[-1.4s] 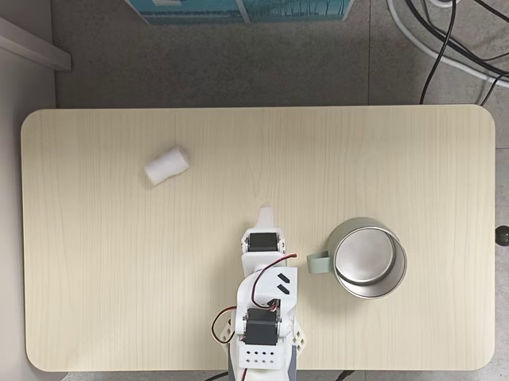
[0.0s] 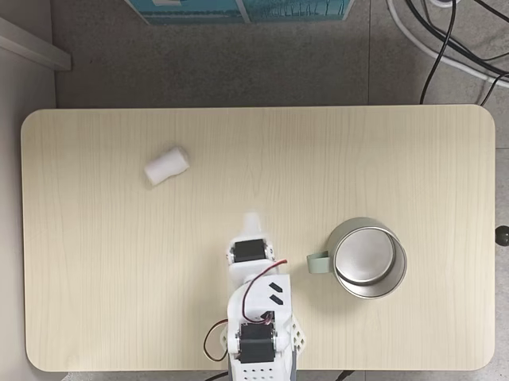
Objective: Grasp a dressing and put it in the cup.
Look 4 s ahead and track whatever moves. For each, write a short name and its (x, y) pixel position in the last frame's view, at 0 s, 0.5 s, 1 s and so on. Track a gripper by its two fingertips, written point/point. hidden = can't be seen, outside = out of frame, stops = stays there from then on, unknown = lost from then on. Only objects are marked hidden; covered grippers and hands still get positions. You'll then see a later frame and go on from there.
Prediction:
white gauze roll: (167, 166) (167, 166) hidden hidden hidden (306, 191) (369, 248) hidden (361, 257)
white robot gripper: (252, 211)/(252, 215) (167, 149)/(170, 158) (162, 148)/(176, 184) (165, 159)/(174, 179) (237, 170)/(239, 189) (309, 182)/(304, 199) (373, 246)/(364, 260) (373, 257)/(361, 274) (377, 239)/(360, 272)

